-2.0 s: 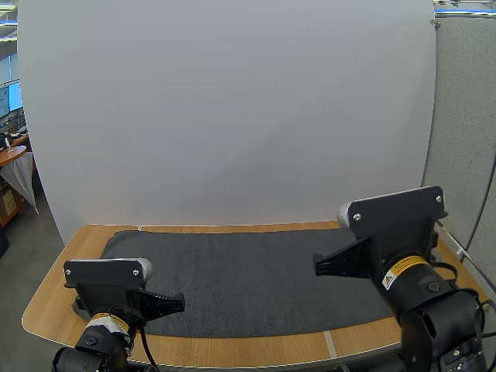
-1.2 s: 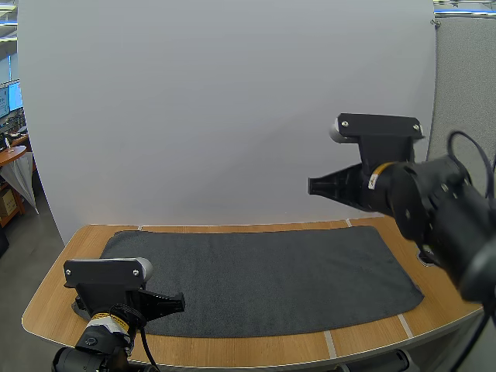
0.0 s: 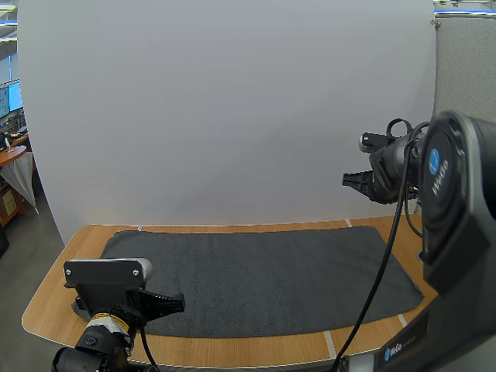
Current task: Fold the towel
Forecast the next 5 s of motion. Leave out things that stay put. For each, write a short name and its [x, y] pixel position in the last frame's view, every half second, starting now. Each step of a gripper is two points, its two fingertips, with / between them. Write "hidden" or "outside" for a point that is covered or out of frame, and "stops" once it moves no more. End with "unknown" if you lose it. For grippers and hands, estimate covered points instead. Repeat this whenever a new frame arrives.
right gripper: [372, 188]/[377, 189] [382, 203]/[387, 204] [366, 208]/[391, 212] [364, 216]/[390, 222] [367, 211]/[391, 217] [364, 216]/[387, 222] [360, 222]/[383, 228] [356, 228]/[379, 235] stops

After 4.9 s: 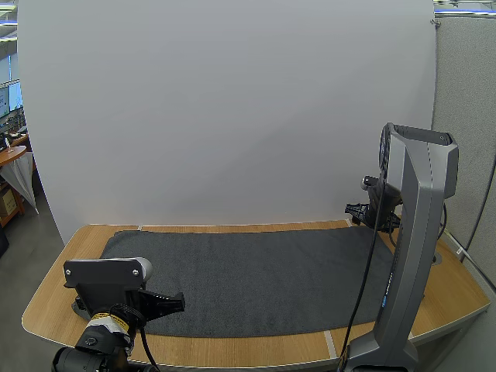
dark gray towel: [250, 280] [250, 280] [250, 280] [250, 279] [250, 279] [250, 278] [249, 276] [235, 278] [224, 279] [214, 279] [205, 278]
right gripper: [357, 225]/[380, 231] [357, 226]/[378, 231] [358, 227]/[376, 232] [359, 228]/[371, 231] [361, 230]/[367, 231] [364, 220]/[368, 220] [359, 197]/[363, 198] [312, 182]/[316, 183] [267, 186]/[272, 186] [226, 193]/[230, 193] [204, 187]/[208, 186]

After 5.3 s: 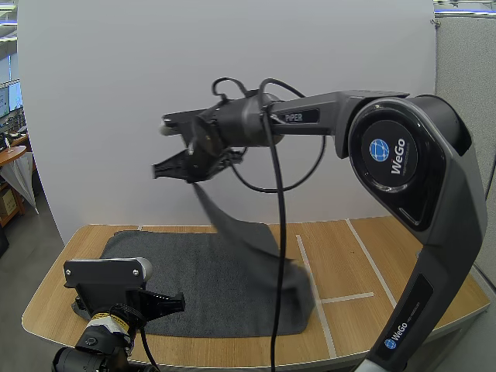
dark gray towel: [199, 277] [183, 277] [180, 279] [178, 279] [175, 280] [173, 280] [170, 280] stops
right gripper: [191, 183]/[195, 182] [156, 188]/[160, 187] [141, 199]/[145, 197] [132, 208]/[136, 207] [128, 214]/[132, 212] [122, 221]/[126, 220] [116, 228]/[120, 226] [113, 228]/[117, 227] [111, 229]/[115, 227] [110, 229]/[116, 226] [110, 224]/[118, 220]

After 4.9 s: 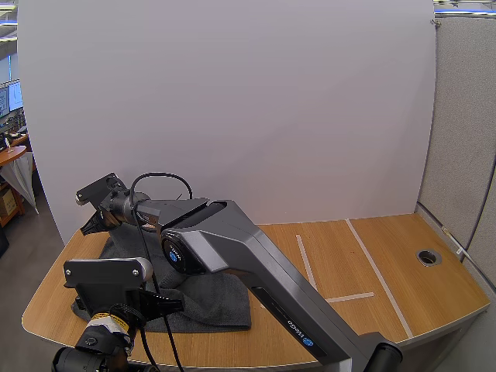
left gripper: [139, 284]/[144, 284] [139, 284]/[144, 284] [139, 284]/[144, 284] [139, 283]/[144, 283] [139, 282]/[144, 282] [139, 283]/[144, 283] [127, 263]/[132, 263] [96, 239]/[102, 239] [129, 263]/[133, 264] [149, 259]/[154, 261] [170, 256]/[175, 258]
right gripper: [109, 229]/[118, 225] [113, 205]/[121, 202] [116, 182]/[123, 179] [126, 156]/[132, 154] [160, 120]/[167, 117] [236, 115]/[242, 111] [314, 139]/[319, 133] [312, 203]/[315, 195] [320, 201]/[323, 192] [320, 207]/[322, 198] [319, 213]/[322, 204]

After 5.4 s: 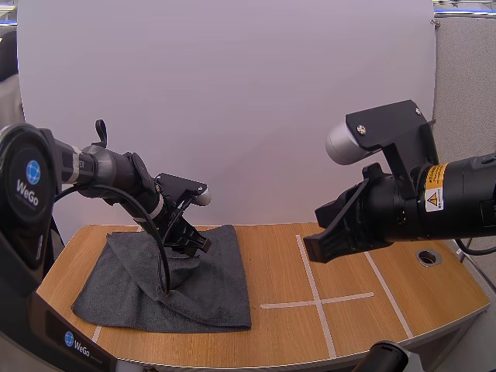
left gripper: [187, 253]/[191, 255] [185, 253]/[202, 260] [184, 255]/[210, 266] [187, 257]/[212, 268] [189, 258]/[212, 269] [195, 261]/[209, 267] [201, 265]/[207, 268] [203, 267]/[206, 269] [198, 261]/[202, 263] [194, 256]/[202, 261] [191, 253]/[207, 262]
right gripper: [319, 218]/[321, 208] [315, 223]/[317, 214] stops

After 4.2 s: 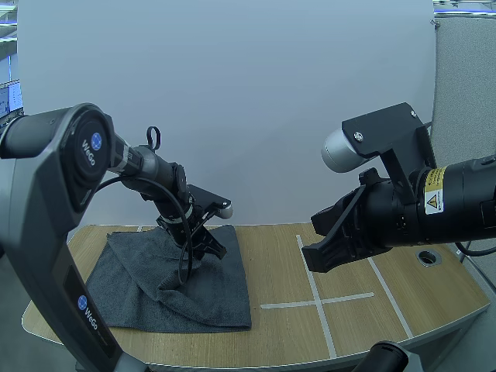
left gripper: [195, 257]/[199, 260] [193, 254]/[204, 261] [190, 251]/[210, 263] [190, 255]/[212, 267] [194, 260]/[209, 268] [197, 263]/[204, 266] [192, 251]/[195, 252] [160, 238]/[164, 239] [121, 249]/[125, 251] [87, 274]/[91, 275] [77, 287]/[81, 288]

